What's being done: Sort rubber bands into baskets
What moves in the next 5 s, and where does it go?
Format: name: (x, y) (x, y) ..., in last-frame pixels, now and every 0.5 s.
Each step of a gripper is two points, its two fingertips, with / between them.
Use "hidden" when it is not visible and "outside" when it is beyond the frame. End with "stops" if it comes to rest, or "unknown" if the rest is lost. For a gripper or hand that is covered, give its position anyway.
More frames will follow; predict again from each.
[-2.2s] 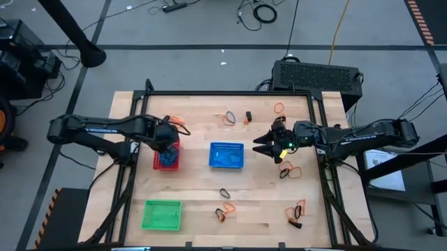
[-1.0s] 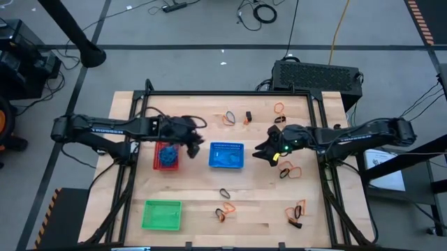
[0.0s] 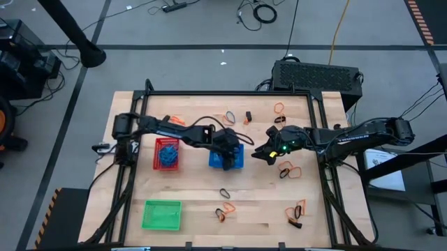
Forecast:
blue rubber band: hidden hidden hidden hidden (216, 156) (175, 157) (168, 159) stops
robot's left gripper: (234, 149)/(237, 158) (232, 151)/(234, 159) (232, 153)/(232, 155) (237, 151)/(237, 151) (225, 140)/(225, 140) (176, 143)/(176, 143) (166, 151)/(166, 151) (165, 149)/(166, 150) (165, 150)/(168, 153) (174, 139)/(179, 143) (205, 120)/(210, 123)
robot's right gripper: (251, 155)/(255, 151) (250, 156)/(254, 152) (249, 156)/(252, 151) (249, 156)/(252, 152) (248, 158)/(251, 154) (247, 157)/(250, 153) (246, 145)/(250, 143) (243, 124)/(250, 122) (233, 116)/(241, 112) (234, 115)/(240, 109) (247, 121)/(253, 114)

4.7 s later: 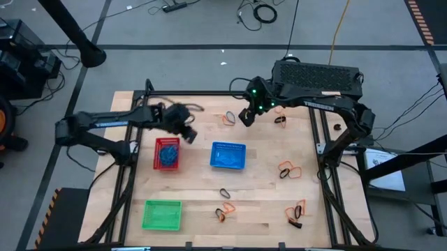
robot's left gripper: (189, 129)/(193, 132) (218, 111)/(222, 115) (225, 110)/(229, 114) (228, 111)/(231, 116) (228, 113)/(231, 117) (227, 112)/(230, 117) (224, 114)/(227, 118) (224, 107)/(228, 111) (226, 112)/(230, 115) stops
robot's right gripper: (241, 117)/(247, 111) (250, 125)/(256, 118) (249, 131)/(255, 124) (245, 129)/(252, 123) (246, 135)/(252, 128) stops

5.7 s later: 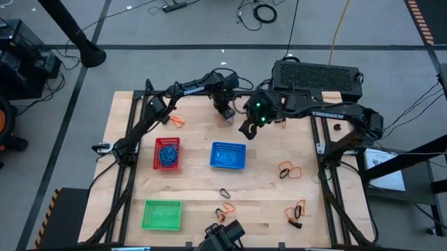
blue rubber band: (229, 119) (225, 117) (221, 115) (213, 119) (190, 141) (170, 155) stops
robot's left gripper: (224, 115)/(224, 116) (223, 117)/(223, 117) (221, 113)/(221, 113) (213, 109)/(213, 109) (189, 135)/(189, 135) (163, 152)/(163, 152) (168, 153)/(168, 153) (168, 152)/(168, 152) (162, 151)/(164, 154) (168, 138)/(172, 142) (176, 124)/(179, 128)
robot's right gripper: (239, 130)/(245, 123) (244, 121)/(249, 114) (245, 120)/(250, 113) (245, 120)/(250, 113) (238, 125)/(242, 117) (217, 143)/(217, 134) (213, 156)/(215, 149) (240, 181)/(246, 174) (255, 191)/(261, 182) (261, 187)/(264, 177) (260, 183)/(263, 173)

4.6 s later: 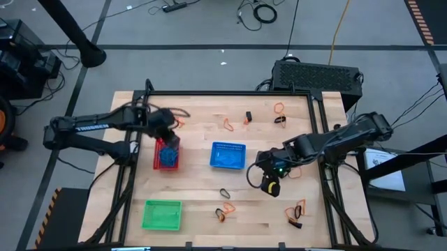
orange rubber band: (177, 121) hidden hidden hidden hidden hidden hidden hidden hidden hidden (232, 153)
robot's left gripper: (171, 133)/(175, 137) (178, 124)/(181, 128) (183, 119)/(185, 124) (183, 122)/(184, 126) (189, 117)/(189, 117) (183, 115)/(183, 115) (204, 127)/(204, 127) (231, 150)/(231, 150) (231, 146)/(231, 147) (230, 151)/(230, 152) (230, 149)/(233, 153)
robot's right gripper: (261, 186)/(264, 175) (259, 182)/(263, 172) (256, 183)/(261, 173) (257, 183)/(262, 174) (257, 184)/(262, 174) (263, 186)/(266, 174) (269, 180)/(270, 168) (259, 157)/(261, 145) (258, 148)/(259, 146) (257, 147)/(257, 147) (263, 153)/(263, 152)

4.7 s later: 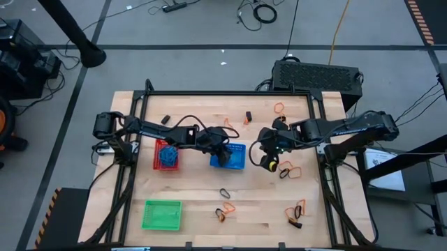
orange rubber band: (286, 166) (286, 166) (286, 166) (286, 166) (286, 166) (286, 166) (285, 166) (283, 159) (267, 147) (233, 144) hidden
robot's left gripper: (231, 150)/(232, 153) (232, 149)/(235, 153) (252, 143)/(253, 149) (272, 152)/(273, 159) (282, 153)/(284, 159) (283, 161)/(284, 167) (279, 164)/(280, 167) (281, 160)/(281, 160) (271, 136)/(271, 136) (234, 134)/(234, 134) (228, 149)/(228, 149)
robot's right gripper: (261, 149)/(261, 149) (270, 160)/(270, 160) (285, 172)/(285, 172) (292, 172)/(292, 172) (295, 175)/(295, 175) (298, 179)/(298, 179) (297, 180)/(297, 180) (296, 181)/(296, 181) (289, 174)/(289, 174) (276, 156)/(276, 156) (273, 148)/(273, 148)

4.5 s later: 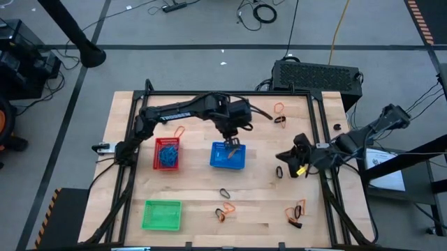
orange rubber band: (233, 144) hidden hidden hidden (229, 155) stops
robot's left gripper: (234, 134)/(234, 134) (228, 149)/(228, 149) (227, 154)/(227, 154) (225, 147)/(226, 150) (224, 145)/(226, 154) (230, 135)/(233, 146) (232, 134)/(235, 144) (230, 133)/(233, 142) (236, 132)/(237, 143) (241, 141)/(238, 153) (241, 149)/(237, 161)
robot's right gripper: (276, 156)/(276, 156) (273, 148)/(273, 148) (271, 136)/(271, 136) (273, 125)/(273, 125) (276, 113)/(279, 112) (274, 111)/(278, 108) (276, 114)/(278, 113) (271, 111)/(271, 111) (256, 134)/(256, 134) (242, 156)/(242, 156) (237, 158)/(237, 158)

